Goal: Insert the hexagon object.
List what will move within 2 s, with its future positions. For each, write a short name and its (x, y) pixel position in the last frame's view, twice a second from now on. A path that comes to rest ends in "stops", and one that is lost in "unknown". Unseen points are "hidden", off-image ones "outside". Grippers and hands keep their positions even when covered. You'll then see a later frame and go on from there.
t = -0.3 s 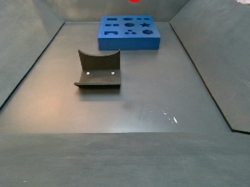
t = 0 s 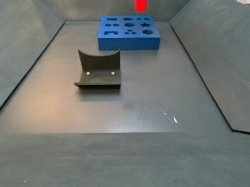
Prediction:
red hexagon peg: (141, 5) (146, 11) (149, 15) (148, 17) (146, 18)

